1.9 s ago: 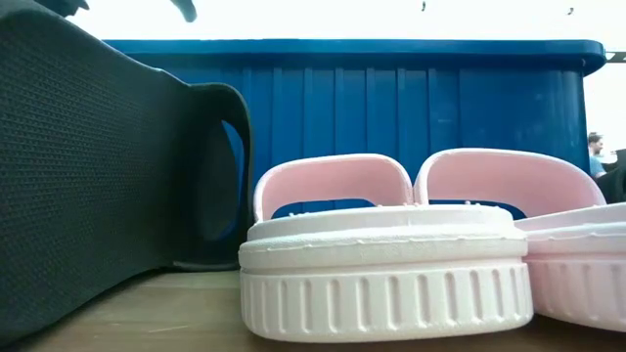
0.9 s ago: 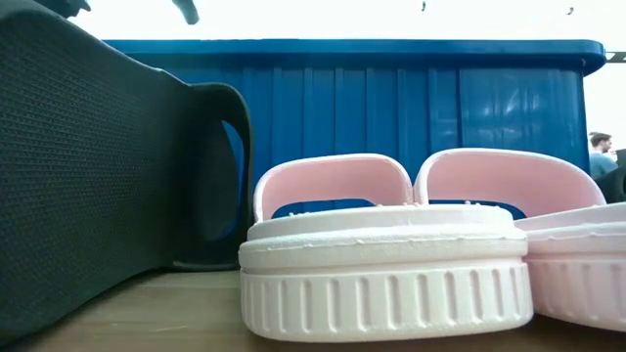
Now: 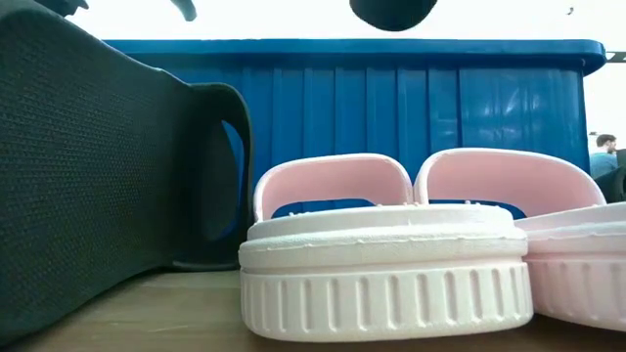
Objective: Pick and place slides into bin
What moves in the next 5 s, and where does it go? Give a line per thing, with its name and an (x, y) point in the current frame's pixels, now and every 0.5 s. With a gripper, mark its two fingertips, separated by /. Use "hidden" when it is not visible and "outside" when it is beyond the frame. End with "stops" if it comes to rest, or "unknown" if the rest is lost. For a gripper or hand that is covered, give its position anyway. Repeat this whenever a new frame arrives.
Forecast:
right gripper: outside outside outside (401, 112)/(411, 112) (392, 149)/(402, 149) (387, 174)/(397, 174) (386, 178)/(404, 178) (382, 177)/(410, 177) (379, 175)/(412, 175) (376, 172)/(414, 172) (376, 164)/(418, 164)

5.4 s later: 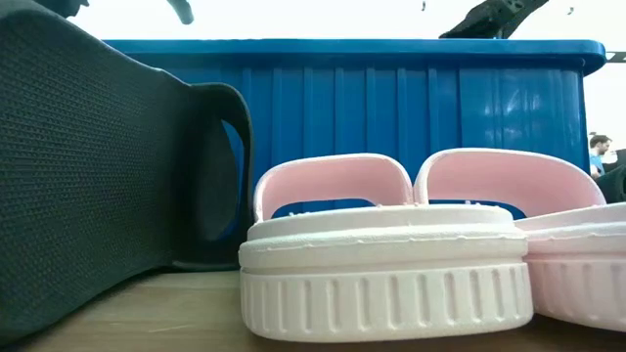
right gripper: (386, 147)/(428, 147) (416, 112)/(458, 112) outside outside outside outside outside outside outside outside outside

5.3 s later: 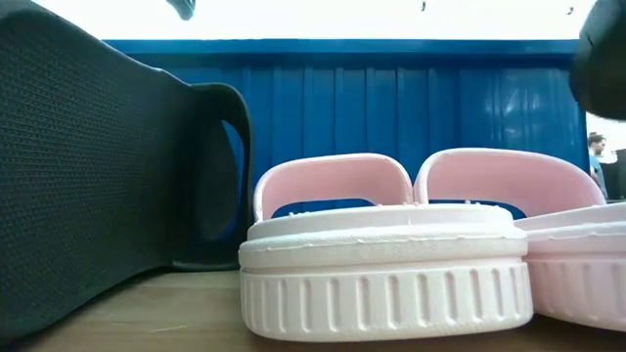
black slide sandal: (606, 63) (482, 11) hidden hidden hidden hidden hidden hidden hidden hidden hidden
blue plastic bin: (350, 137) (350, 137) (350, 137) (350, 137) (350, 137) (350, 137) (350, 137) (350, 137) (362, 137) (368, 137) (371, 137)
right gripper: outside outside outside outside (425, 112)/(435, 112) (420, 128)/(430, 128) (413, 147)/(423, 147) (406, 166)/(416, 166) (406, 166)/(425, 166) (398, 166)/(435, 166) (396, 158)/(435, 158)

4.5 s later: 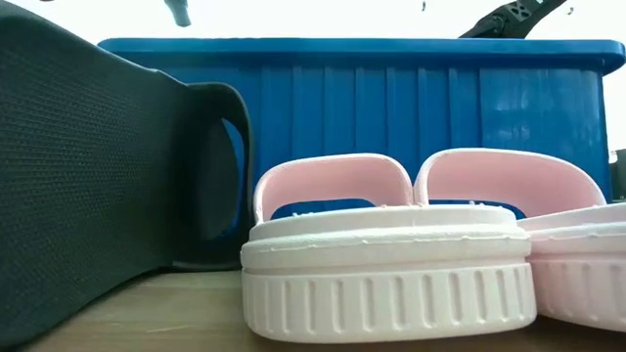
pink slide sandal: (543, 233) (543, 233) (543, 233) (543, 233) (543, 233) (543, 233) (543, 233) (543, 233) (543, 233) (543, 233) (544, 217)
right gripper: (398, 166)/(435, 166) (396, 158)/(435, 158) (395, 150)/(435, 150) (404, 135)/(445, 135) (416, 117)/(455, 117) (430, 72)/(461, 72) outside outside outside (491, 83)/(523, 64) (487, 129)/(512, 119)

